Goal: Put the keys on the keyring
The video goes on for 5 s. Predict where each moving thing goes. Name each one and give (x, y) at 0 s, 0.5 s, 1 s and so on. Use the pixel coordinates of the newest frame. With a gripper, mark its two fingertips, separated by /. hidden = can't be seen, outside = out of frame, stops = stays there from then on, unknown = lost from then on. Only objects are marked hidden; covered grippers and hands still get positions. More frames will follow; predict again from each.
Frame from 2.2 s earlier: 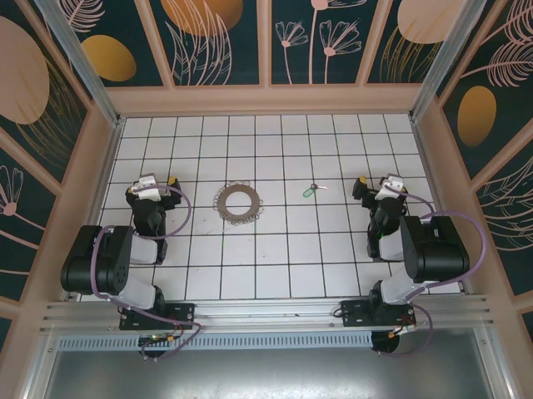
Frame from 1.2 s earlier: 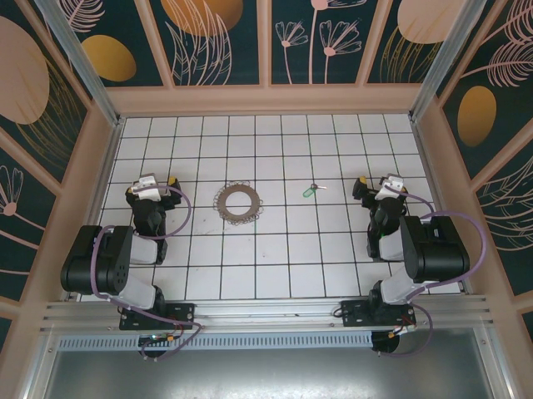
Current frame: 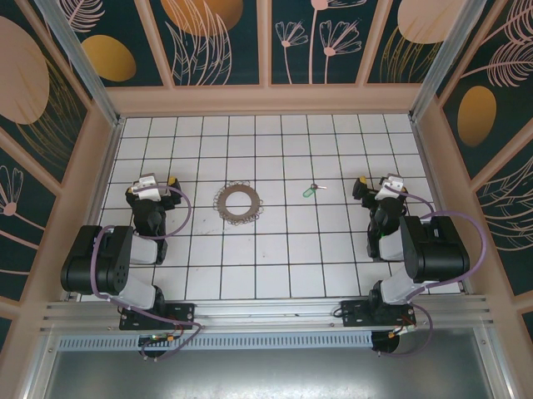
robot's left gripper: (140, 184)/(169, 178) (138, 174)/(169, 169) (165, 161)/(191, 159) (212, 189)/(236, 190) (213, 206)/(229, 205) (217, 208)/(229, 208) (216, 205)/(227, 206) (215, 212)/(225, 212) (218, 212)/(227, 212) (218, 216)/(227, 216) (220, 221)/(229, 220)
robot's right gripper: (365, 177)/(394, 183) (367, 171)/(398, 177) (333, 164)/(360, 167) (300, 189)/(322, 186) (271, 200)/(283, 198) (261, 199)/(268, 198) (260, 201)/(266, 200) (259, 202)/(263, 202) (258, 201)/(260, 201) (254, 200)/(260, 200) (253, 200)/(257, 200)

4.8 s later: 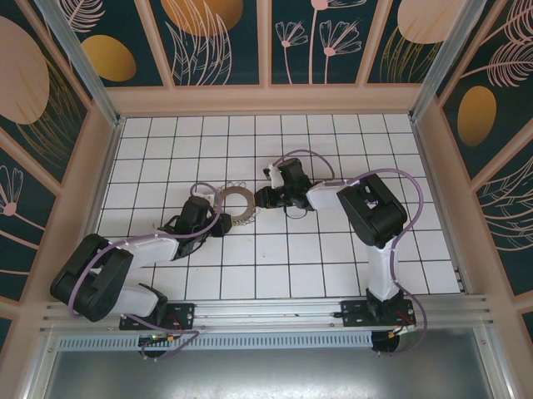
metal ring disc with keyrings: (236, 204) (236, 204) (236, 204) (236, 204) (236, 204) (235, 204) (234, 204) (241, 205) (255, 208) (267, 212) (278, 216)
robot's left gripper: (220, 219)/(228, 219) (218, 217)/(227, 217) (239, 194)/(248, 197) (255, 200)/(263, 204) (255, 201)/(262, 204) (254, 204)/(257, 206) (253, 203)/(253, 203) (253, 203)/(253, 203) (262, 185)/(262, 185) (265, 193)/(265, 193) (276, 196)/(276, 196)
robot's right gripper: (254, 200)/(258, 200) (257, 202)/(265, 202) (288, 200)/(308, 196) (303, 200)/(326, 199) (307, 195)/(330, 194) (309, 195)/(332, 195) (311, 194)/(334, 194) (312, 194)/(335, 194) (309, 196)/(330, 194) (306, 198)/(314, 192) (303, 201)/(309, 193)

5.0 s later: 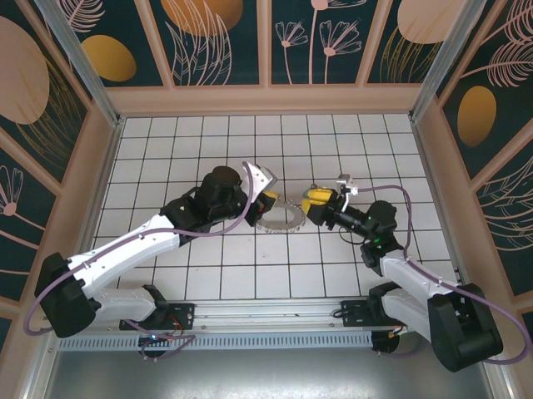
metal ring disc with keyrings: (278, 216) (279, 222) (280, 227) (274, 232) (284, 225) (285, 225) (282, 238) (276, 242) (277, 235) stops
robot's left gripper: (276, 196)/(276, 196) (277, 199)/(277, 199) (278, 207)/(278, 207) (280, 212)/(280, 212) (281, 215)/(281, 215) (275, 208)/(280, 223) (267, 214)/(271, 230) (270, 218)/(272, 229) (274, 222)/(275, 229) (278, 221)/(279, 225) (278, 221)/(278, 221)
robot's right gripper: (303, 201)/(309, 193) (302, 194)/(307, 188) (287, 214)/(290, 202) (283, 221)/(284, 209) (281, 222)/(282, 215) (284, 215)/(284, 215) (284, 224)/(284, 224) (280, 229)/(280, 228) (281, 222)/(281, 222) (282, 224)/(282, 224) (280, 230)/(282, 216)

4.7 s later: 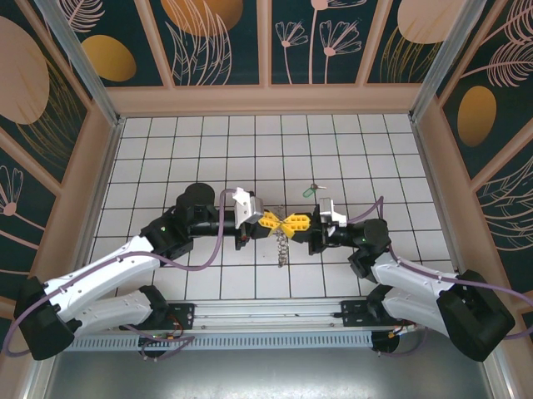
metal ring disc with keyrings: (281, 236) (275, 239) (269, 241) (264, 244) (265, 243) (270, 241) (274, 245) (281, 242) (281, 240) (271, 242) (264, 247)
robot's left gripper: (280, 223)/(280, 223) (274, 221)/(274, 221) (264, 232)/(264, 232) (262, 234)/(262, 234) (261, 226)/(263, 235) (265, 221)/(268, 234) (274, 222)/(275, 234) (279, 231)/(279, 232) (276, 230)/(276, 230) (265, 229)/(265, 229) (261, 235)/(261, 235)
robot's right gripper: (282, 224)/(282, 224) (274, 225)/(278, 214) (269, 236)/(272, 226) (265, 235)/(267, 229) (269, 233)/(269, 233) (281, 230)/(281, 230) (284, 234)/(284, 234) (285, 232)/(285, 232) (283, 234)/(284, 224) (274, 237)/(278, 225) (270, 240)/(274, 229)

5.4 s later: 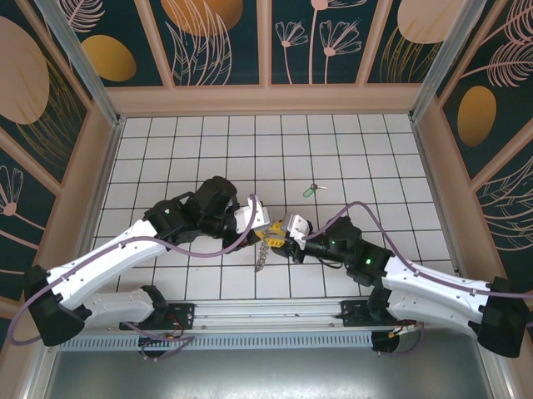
metal ring disc with keyrings: (263, 245) (265, 245) (267, 248) (268, 245) (272, 249) (273, 247) (277, 249) (275, 247) (267, 239) (262, 236) (260, 237)
robot's left gripper: (262, 235)/(262, 235) (262, 236)/(262, 236) (262, 236)/(262, 236) (264, 233)/(264, 235) (269, 229)/(271, 241) (273, 229)/(274, 239) (275, 232)/(276, 239) (274, 235)/(274, 235) (267, 233)/(267, 233) (259, 223)/(259, 223) (256, 220)/(256, 220)
robot's right gripper: (267, 239)/(270, 230) (265, 237)/(268, 229) (266, 236)/(267, 232) (269, 234)/(269, 233) (276, 235)/(276, 235) (279, 237)/(279, 237) (280, 237)/(280, 237) (279, 241)/(280, 228) (293, 195)/(312, 180) (318, 188)/(335, 185) (317, 182)/(329, 180)

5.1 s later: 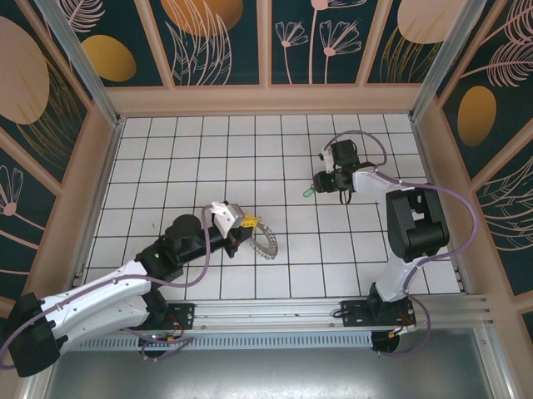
key with green tag: (313, 190) (313, 190) (311, 190) (311, 190) (312, 190) (313, 190) (312, 191) (311, 191) (313, 193) (306, 198) (285, 203)
robot's right gripper: (319, 184)/(330, 181) (315, 188)/(323, 187) (312, 188)/(318, 187) (311, 183)/(318, 181) (312, 185)/(317, 184) (310, 187)/(316, 185) (311, 189)/(316, 188) (313, 190)/(315, 189) (315, 189)/(316, 189) (306, 189)/(306, 189) (276, 202)/(276, 202)

